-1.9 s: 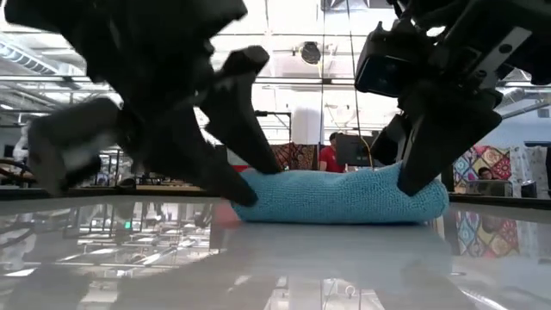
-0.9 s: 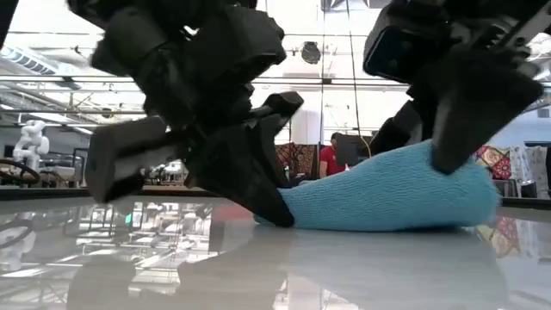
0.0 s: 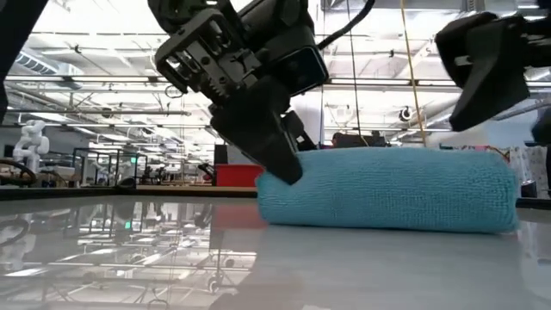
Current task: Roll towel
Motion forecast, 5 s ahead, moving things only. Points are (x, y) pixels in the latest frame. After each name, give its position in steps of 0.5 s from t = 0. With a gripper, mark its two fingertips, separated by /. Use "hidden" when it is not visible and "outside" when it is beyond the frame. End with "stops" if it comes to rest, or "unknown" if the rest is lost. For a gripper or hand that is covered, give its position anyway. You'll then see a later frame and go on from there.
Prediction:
light blue towel: (387, 189) (384, 191) (376, 197) (368, 202) (381, 204) (399, 205) (418, 207) (432, 207) (446, 207) (423, 205) (375, 203)
robot's left gripper: (297, 180)/(295, 178) (288, 186)/(285, 184) (276, 174)/(273, 170) (261, 182)/(256, 178) (304, 193)/(262, 168) (286, 116)/(206, 105) (347, 130)/(295, 157) (341, 212)/(292, 246) (338, 223)/(335, 225) (299, 248)/(296, 250) (264, 234)/(262, 235)
robot's right gripper: (529, 135)/(456, 126) (502, 142)/(437, 119) (459, 190)/(418, 146) (469, 233)/(456, 218) (497, 242)/(495, 241) outside outside outside outside outside (476, 226)/(479, 222)

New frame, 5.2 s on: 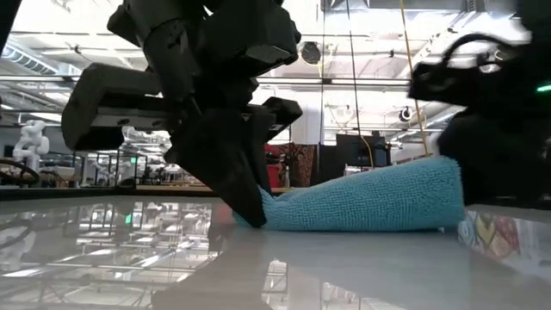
light blue towel: (353, 202) (307, 202) (309, 201) (312, 200) (316, 199) (319, 199) (327, 199) (342, 197) (353, 197) (360, 194) (363, 191)
robot's left gripper: (253, 229)/(251, 229) (240, 225)/(239, 226) (240, 226)/(239, 227) (242, 217)/(240, 217) (242, 212)/(241, 211) (248, 193)/(247, 192) (255, 193)/(254, 192) (277, 178)/(275, 178) (283, 184)/(283, 184) (281, 180)/(280, 180) (288, 173)/(287, 172)
robot's right gripper: (427, 224)/(430, 218) (364, 212)/(367, 205) (373, 133)/(368, 125) (397, 183)/(376, 153) (407, 221)/(383, 190) (404, 213)/(401, 208) (421, 233)/(420, 233) (435, 226)/(435, 226) (449, 226)/(448, 227) (503, 163)/(466, 180) (457, 173)/(415, 147)

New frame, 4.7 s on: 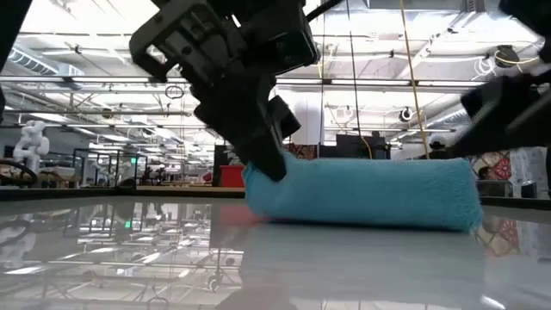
light blue towel: (362, 192) (363, 191) (371, 192) (379, 193) (386, 195) (394, 198) (401, 198) (406, 195) (415, 188) (420, 187) (418, 194)
robot's left gripper: (282, 176)/(281, 176) (285, 172)/(284, 171) (308, 158)/(304, 152) (313, 128)/(289, 116) (319, 112)/(293, 140) (331, 194)/(296, 231) (318, 219)/(302, 233) (317, 222)/(314, 223) (313, 162)/(311, 158) (352, 147)/(351, 143) (295, 185)/(294, 182)
robot's right gripper: (501, 142)/(452, 154) (444, 196)/(410, 161) (435, 228)/(424, 211) (444, 220)/(443, 219) (457, 212)/(456, 212) (451, 201)/(450, 202) (453, 197)/(452, 197) (464, 190)/(463, 192) (504, 175)/(504, 178) (480, 173)/(481, 177) outside

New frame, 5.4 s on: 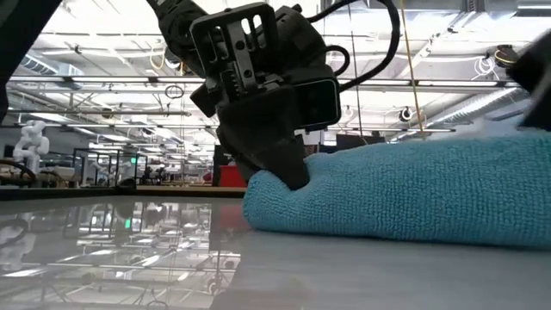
light blue towel: (418, 191) (401, 193) (385, 195) (376, 195) (367, 195) (370, 193) (383, 188) (389, 183) (382, 178) (377, 179) (370, 183)
robot's left gripper: (287, 215)/(286, 211) (293, 205)/(292, 201) (297, 205)/(293, 182) (301, 112)/(274, 82) (336, 118)/(302, 123) (272, 188)/(211, 193) (247, 233)/(222, 235) (236, 228)/(185, 217) (261, 151)/(206, 146) (299, 135)/(239, 150) (260, 222)/(206, 235)
robot's right gripper: outside/(525, 133) outside/(473, 144) (504, 235)/(472, 208) (490, 231)/(489, 230) (484, 239)/(482, 238) (470, 217)/(470, 218) (475, 154)/(476, 160) (502, 155)/(506, 163) (448, 143)/(452, 150) (437, 139)/(441, 147) (431, 134)/(436, 142)

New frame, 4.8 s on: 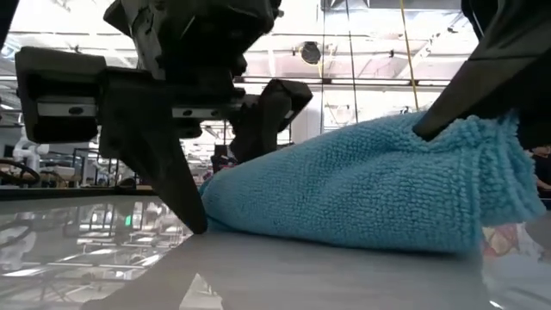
light blue towel: (370, 183) (370, 183) (314, 171) (312, 179) (309, 188) (310, 192) (316, 189) (317, 190) (315, 195) stops
robot's left gripper: (271, 210)/(198, 229) (225, 224)/(218, 225) (198, 191)/(191, 186) (203, 209)/(196, 201) (225, 205)/(220, 197) (232, 187)/(224, 173) (270, 133)/(235, 95) (273, 102)/(227, 101) (277, 143)/(238, 147) (245, 214)/(210, 221) (226, 221)/(221, 221)
robot's right gripper: (436, 140)/(440, 147) (460, 110)/(472, 151) (482, 16)/(423, 76) (372, 105)/(355, 104) (400, 159)/(381, 139) (395, 214)/(393, 203) (403, 220)/(403, 220) (400, 223)/(401, 223) (407, 213)/(407, 213) (401, 207)/(401, 207) (408, 189)/(411, 188)

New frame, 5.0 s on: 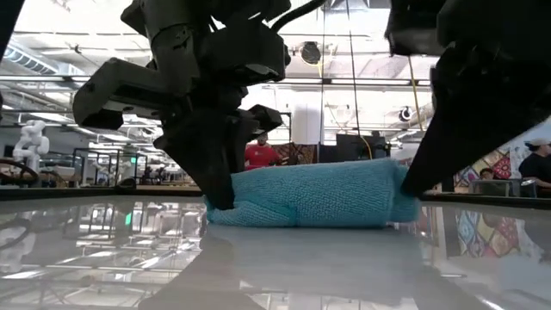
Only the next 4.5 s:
light blue towel: (312, 195) (301, 195) (293, 193) stops
robot's left gripper: (226, 221)/(221, 221) (241, 216)/(238, 217) (248, 201)/(244, 203) (251, 97)/(240, 89) (197, 31)/(189, 13) (166, 89)/(161, 69) (163, 110)/(156, 91) (151, 90)/(132, 60) stops
robot's right gripper: (408, 189)/(411, 188) (411, 99)/(418, 108) (427, 88)/(433, 98) (429, 32)/(430, 47) outside (446, 17)/(436, 38) (432, 65)/(427, 75) (432, 56)/(426, 68) stops

